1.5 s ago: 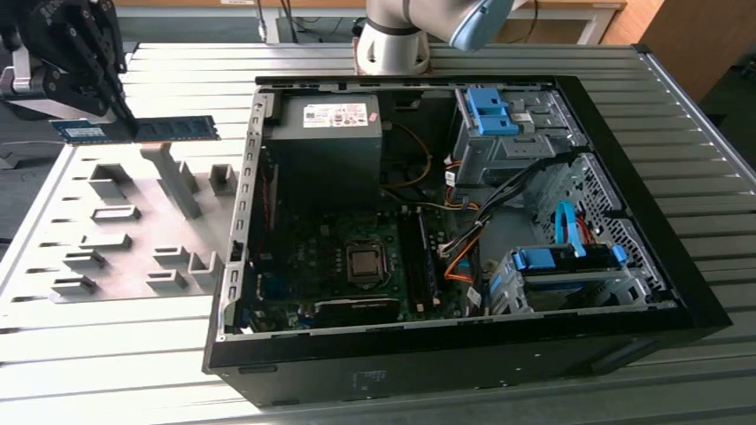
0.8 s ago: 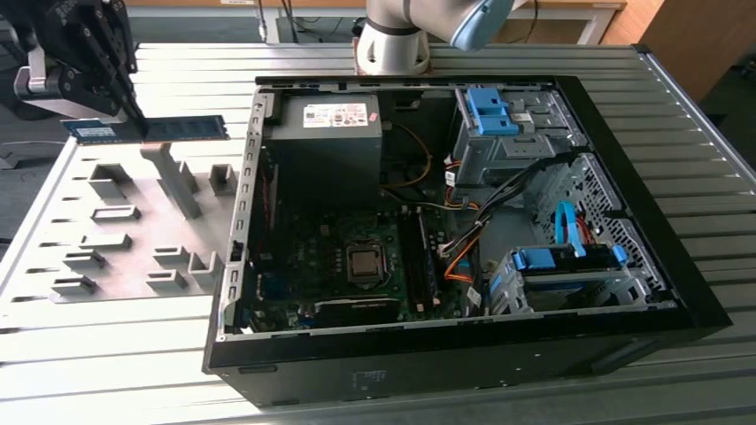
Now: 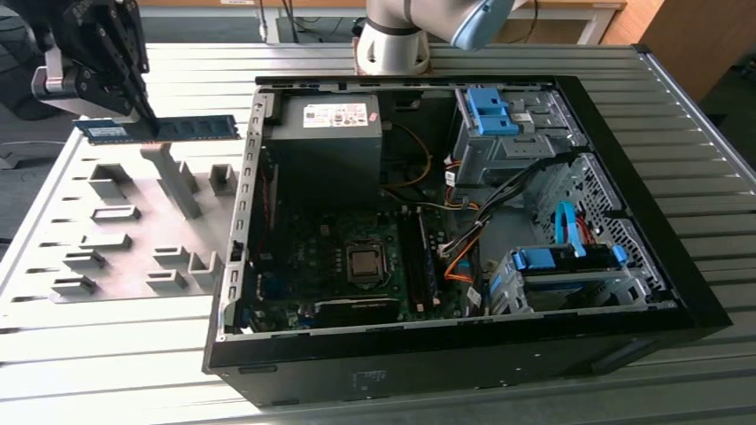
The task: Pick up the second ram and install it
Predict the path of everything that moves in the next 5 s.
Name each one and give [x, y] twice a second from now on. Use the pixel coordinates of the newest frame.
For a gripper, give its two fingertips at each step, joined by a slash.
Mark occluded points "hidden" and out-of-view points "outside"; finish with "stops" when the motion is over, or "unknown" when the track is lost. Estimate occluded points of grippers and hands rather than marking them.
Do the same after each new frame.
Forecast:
blue RAM stick: [156, 129] [162, 129] [169, 129] [174, 129] [178, 129] [191, 128] [203, 127] [216, 127] [231, 126] [249, 126] [273, 126]
gripper: [152, 141]/[151, 145] [159, 141]/[158, 144] [165, 141]/[164, 144] [170, 141]/[169, 144] [175, 141]/[174, 144] [186, 141]/[185, 144] [199, 140]/[199, 143] [209, 140]/[208, 143] [220, 140]/[219, 143] [239, 139]/[238, 143] [261, 139]/[261, 142]

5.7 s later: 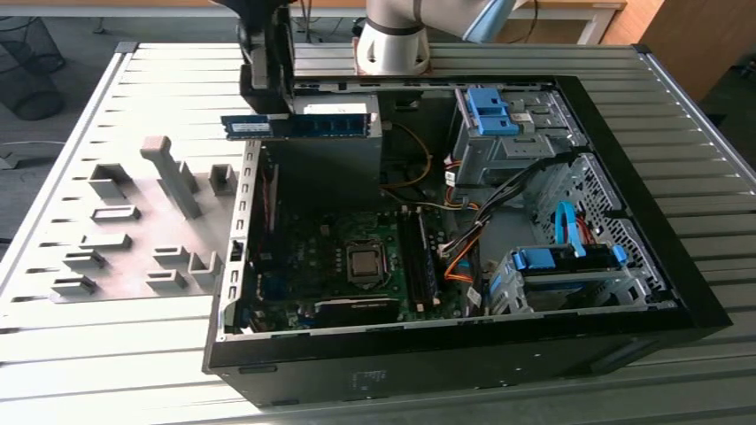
blue RAM stick: [295, 126] [314, 128] [332, 130] [350, 132] [368, 134] [383, 135] [395, 135] [406, 136] [418, 137] [426, 137] [426, 137]
gripper: [287, 139]/[286, 142] [297, 139]/[297, 142] [306, 141]/[306, 144] [324, 143]/[324, 146] [349, 146]/[349, 149] [373, 148]/[374, 151] [393, 149]/[394, 152] [406, 149]/[407, 151] [411, 149]/[412, 152] stops

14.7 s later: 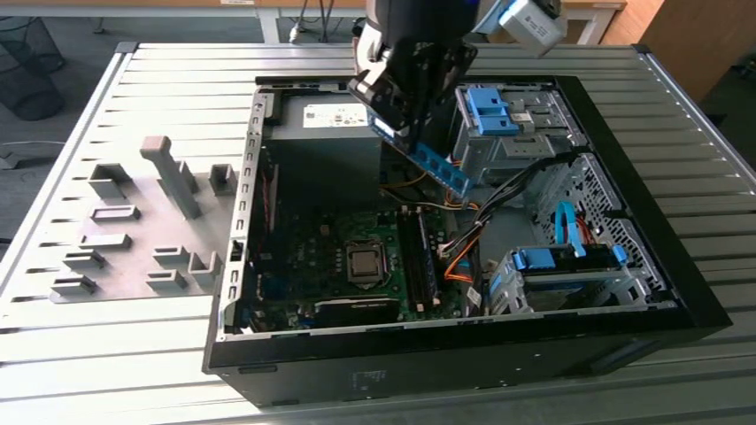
blue RAM stick: [419, 155] [417, 156] [415, 158] [413, 159] [411, 161] [408, 162] [405, 163] stops

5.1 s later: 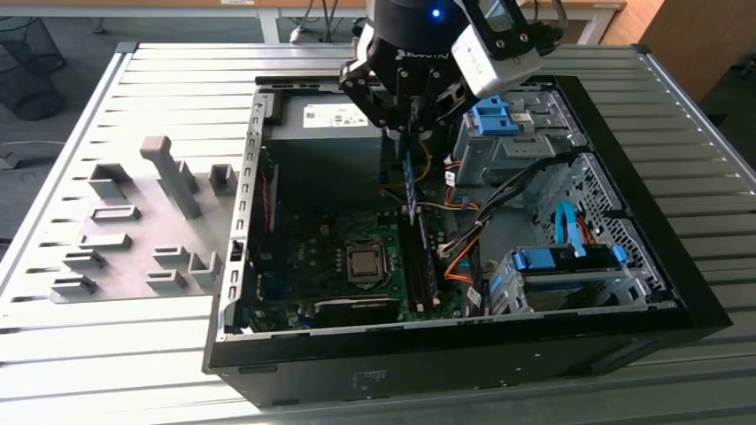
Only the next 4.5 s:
blue RAM stick: [406, 168] [408, 168] [410, 172] [411, 178] [412, 183] [412, 187] [412, 187] [413, 190] [413, 195] [413, 202]
gripper: [407, 164]/[403, 164] [406, 164]/[402, 164] [411, 165]/[407, 165] [411, 170]/[407, 171] [411, 175]/[407, 175] [411, 176]/[407, 176] [411, 176]/[407, 176] [411, 176]/[407, 177] [411, 184]/[407, 184] [412, 190]/[408, 190]

